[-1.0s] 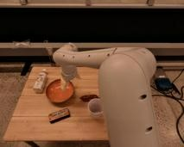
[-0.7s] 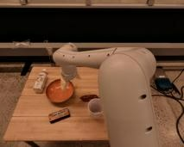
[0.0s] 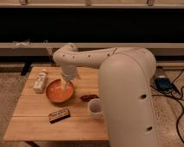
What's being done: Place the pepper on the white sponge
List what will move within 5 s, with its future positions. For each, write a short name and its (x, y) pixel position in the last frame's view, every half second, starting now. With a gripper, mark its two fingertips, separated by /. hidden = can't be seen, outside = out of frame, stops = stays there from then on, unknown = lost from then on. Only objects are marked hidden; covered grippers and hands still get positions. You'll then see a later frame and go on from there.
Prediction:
dark red pepper: (89, 98) (89, 98) (89, 98) (89, 98) (89, 98) (89, 98) (89, 98) (89, 98) (87, 99) (91, 95) (101, 92)
robot's right gripper: (63, 91)/(78, 80) (63, 91)/(78, 80) (63, 91)/(78, 80) (67, 94)/(81, 82) (79, 104)/(91, 91) (83, 106)/(95, 93) (83, 104)/(94, 92) (83, 105)/(93, 93) (85, 104)/(92, 97) (91, 98)/(92, 98) (100, 94)/(101, 93)

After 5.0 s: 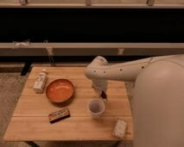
dark red pepper: (101, 92) (114, 99) (115, 114) (116, 129) (119, 133) (121, 132) (122, 130) (124, 130) (129, 132) (133, 131) (135, 131)
robot's right gripper: (100, 94)/(101, 93) (113, 99)/(114, 99) (112, 113)/(114, 113) (114, 131)/(116, 130) (119, 133)/(120, 133) (120, 131)/(123, 130) (115, 130)/(129, 128) (112, 129)/(133, 127) (112, 128)/(132, 127) (111, 126)/(132, 124) (110, 125)/(131, 123)

